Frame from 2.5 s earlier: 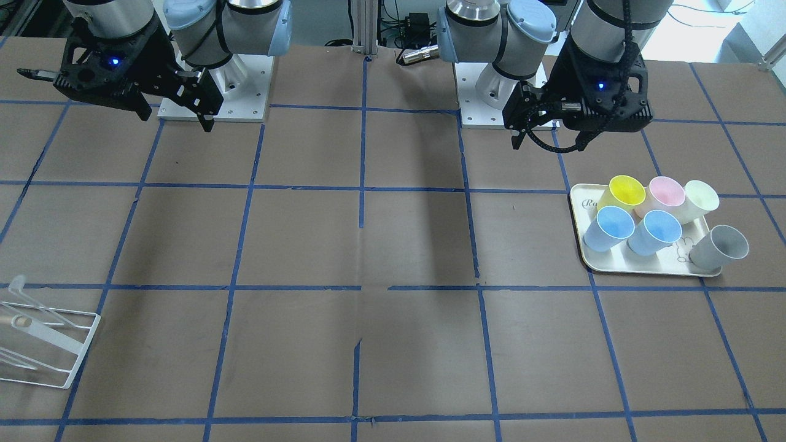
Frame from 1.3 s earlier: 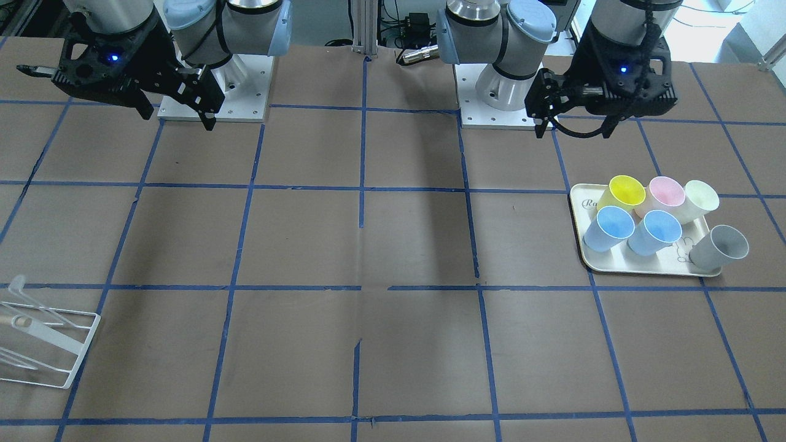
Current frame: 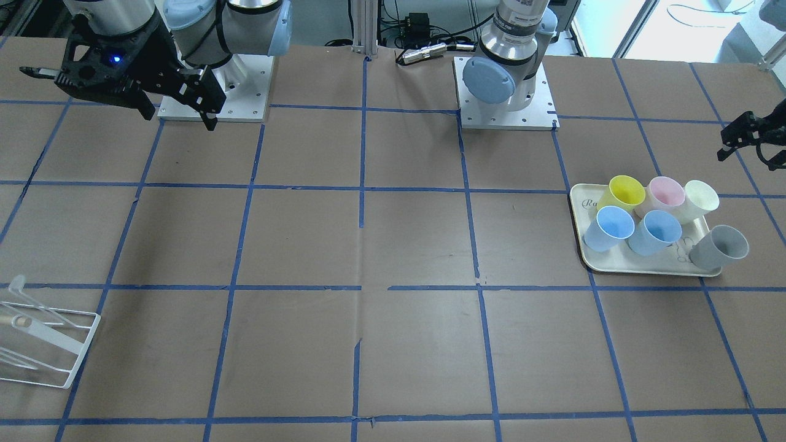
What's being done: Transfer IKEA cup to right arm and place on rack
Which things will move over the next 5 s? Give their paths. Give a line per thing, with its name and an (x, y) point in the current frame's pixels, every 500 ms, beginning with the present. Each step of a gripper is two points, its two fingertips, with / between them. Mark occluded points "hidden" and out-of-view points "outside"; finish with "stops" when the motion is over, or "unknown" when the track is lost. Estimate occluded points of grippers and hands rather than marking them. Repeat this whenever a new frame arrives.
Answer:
white plastic cup: (695, 201) (695, 201) (695, 201) (695, 201) (699, 197) (703, 192) (718, 181) (719, 164) (636, 156) (552, 149) (490, 126)
robot's left gripper: (766, 167)/(720, 158) (755, 185)/(714, 176) (740, 196)/(703, 186) (726, 203)/(691, 193) (710, 207)/(691, 201) (706, 202)/(705, 202) (733, 186)/(732, 186) (746, 184)/(745, 183) (661, 213)/(660, 212) (550, 182)/(549, 181) (458, 141)/(458, 139)
robot's right gripper: (208, 125)/(152, 114) (208, 125)/(151, 115) (208, 125)/(152, 114) (208, 125)/(152, 114) (208, 125)/(152, 113) (207, 124)/(151, 113) (208, 124)/(152, 113) (213, 127)/(159, 117) (228, 126)/(194, 118) (240, 105)/(239, 93) (250, 87)/(268, 59)

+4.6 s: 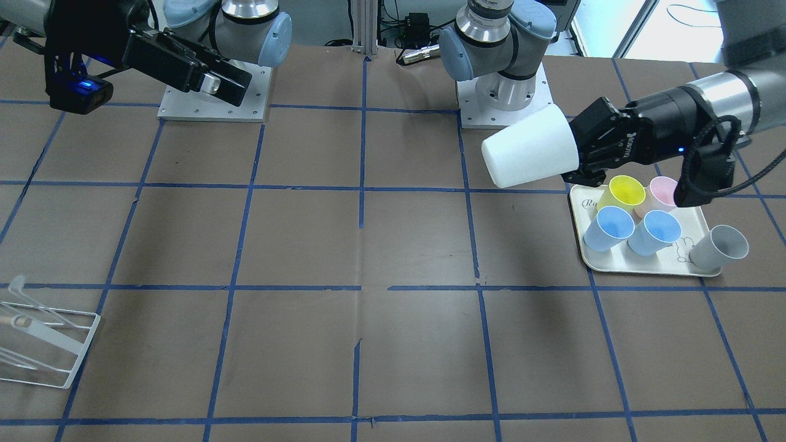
white plastic cup: (532, 147) (476, 119) (421, 90) (392, 75) (392, 75) (392, 75) (392, 75) (392, 75) (393, 76) (394, 78) (369, 89)
robot's left gripper: (525, 172)/(525, 170) (431, 131)/(431, 129) (381, 105)/(382, 103) (378, 104)/(378, 102) (378, 104)/(378, 102) (378, 103)/(378, 101) (378, 103)/(378, 101) (378, 103)/(378, 101) (378, 103)/(378, 101) (377, 112)/(380, 89) (385, 126)/(394, 64)
robot's right gripper: (241, 100)/(247, 86) (262, 82)/(281, 49) (292, 76)/(310, 33) (293, 80)/(312, 34) (320, 93)/(333, 45) (319, 100)/(333, 46) (350, 104)/(356, 49) (361, 113)/(365, 57) (371, 108)/(373, 65) stops

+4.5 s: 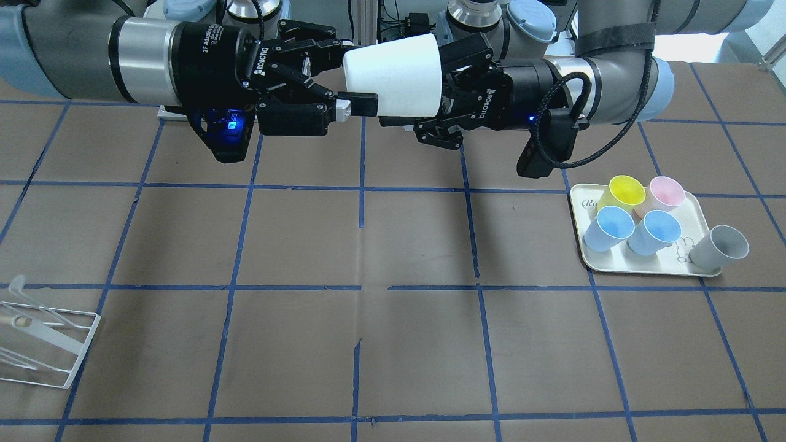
white plastic cup: (394, 77) (370, 89) (346, 100) (321, 112) (273, 161) (228, 181) (184, 192) (128, 220) (62, 261) (17, 308) hidden
robot's left gripper: (377, 111)/(379, 89) (385, 126)/(394, 65) (407, 133)/(421, 70) (462, 155)/(476, 100) (505, 188)/(485, 147) (527, 208)/(478, 188) (569, 175)/(508, 163) (578, 157)/(518, 155) (575, 156)/(515, 154) (576, 144)/(516, 140) (580, 142)/(520, 138)
robot's right gripper: (372, 106)/(374, 65) (372, 108)/(373, 66) (358, 115)/(362, 72) (302, 138)/(316, 91) (239, 182)/(261, 141) (228, 188)/(236, 161) (195, 196)/(182, 175) (139, 202)/(107, 186) (77, 249)/(38, 234) (10, 303)/outside outside

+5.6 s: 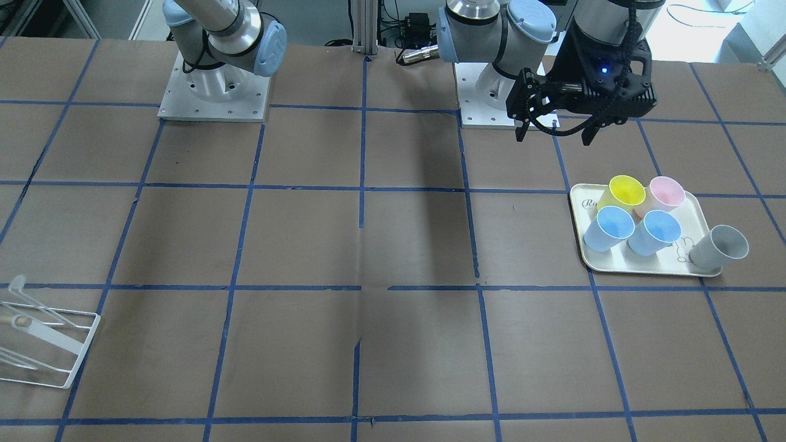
robot's right gripper: outside outside outside outside outside outside outside (102, 138)/(37, 126) (175, 104)/(115, 93) (204, 110)/(146, 100) (211, 123)/(154, 114)

